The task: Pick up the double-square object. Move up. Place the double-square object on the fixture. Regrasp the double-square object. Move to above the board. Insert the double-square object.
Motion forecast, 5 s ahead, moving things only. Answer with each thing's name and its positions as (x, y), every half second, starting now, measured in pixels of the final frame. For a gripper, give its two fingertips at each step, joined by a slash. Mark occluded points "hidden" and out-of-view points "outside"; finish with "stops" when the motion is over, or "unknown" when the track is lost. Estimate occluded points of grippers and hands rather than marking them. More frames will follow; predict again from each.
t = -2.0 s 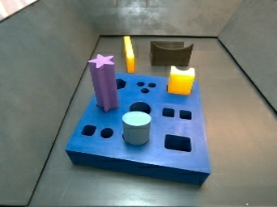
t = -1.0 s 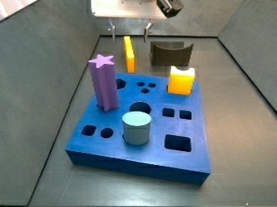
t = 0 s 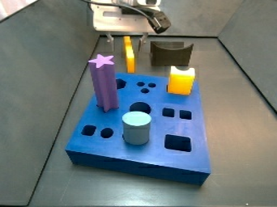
yellow double-square peg: (129, 54) (129, 54) (127, 54) (126, 54) (126, 53) (126, 52) (125, 41) (125, 27) (125, 8) (133, 5) (146, 6)
gripper: (139, 52)/(116, 52) (139, 55)/(116, 55) (138, 49)/(115, 49) (132, 49)/(121, 49) (132, 48)/(121, 48) (130, 48)/(120, 48) (131, 35)/(120, 35) (131, 23)/(119, 23) (130, 4)/(118, 4) (142, 1)/(129, 1) (157, 2)/(144, 3)

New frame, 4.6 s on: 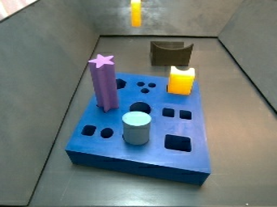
yellow double-square peg: (135, 5) (148, 6) (161, 7) (174, 2) (176, 1) (176, 9) (175, 29) (175, 35) (174, 37) stops
gripper: (144, 1)/(132, 2) (158, 2)/(145, 3) (169, 3)/(156, 4) (177, 3)/(164, 3) (180, 3)/(167, 3) (178, 17)/(166, 17) (177, 40)/(165, 40) (177, 46)/(166, 45) (186, 40)/(161, 39) (190, 20)/(163, 20) (197, 4)/(168, 2)

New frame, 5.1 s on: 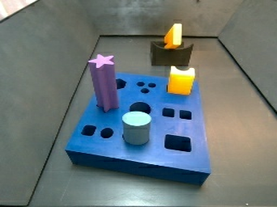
yellow double-square peg: (174, 38) (174, 38) (174, 38) (174, 38) (174, 38) (174, 38) (174, 38) (174, 38) (174, 38) (175, 38) (179, 25)
gripper: outside outside outside outside outside outside outside (195, 3)/(164, 1) (191, 27)/(162, 27) (183, 42)/(167, 42) (188, 27)/(175, 27)

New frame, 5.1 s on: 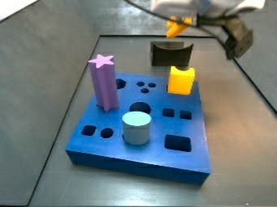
yellow double-square peg: (180, 22) (186, 2) (181, 0) (168, 0) (136, 0) (129, 1) (125, 2) (131, 1) (138, 1) (144, 2) (145, 3)
gripper: (190, 24)/(177, 23) (198, 1)/outside outside outside outside outside outside outside outside outside outside

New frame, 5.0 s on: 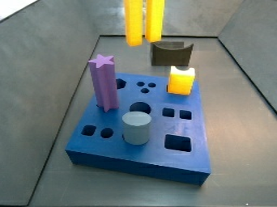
yellow double-square peg: (145, 3) (147, 3) (166, 9) (179, 18) (181, 29) (191, 43) (193, 48) (191, 62) (192, 73) (189, 78) (188, 78)
gripper: outside outside outside outside outside (190, 16)/(188, 11) (195, 23)/(190, 18) (196, 47)/(192, 38) (192, 60)/(189, 51) (188, 68)/(186, 57) (187, 68)/(186, 57)

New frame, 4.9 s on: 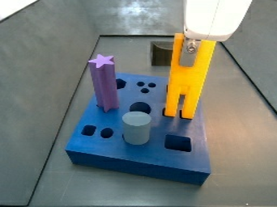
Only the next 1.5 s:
yellow double-square peg: (188, 78) (188, 79) (184, 84) (180, 88)
blue board with holes: (142, 123) (142, 123) (141, 120) (140, 117)
light blue oval peg: (136, 128) (136, 128) (135, 125) (135, 121)
gripper: (187, 68)/(186, 56) (186, 69)/(186, 57) (182, 71)/(181, 60) (179, 82)/(178, 70)

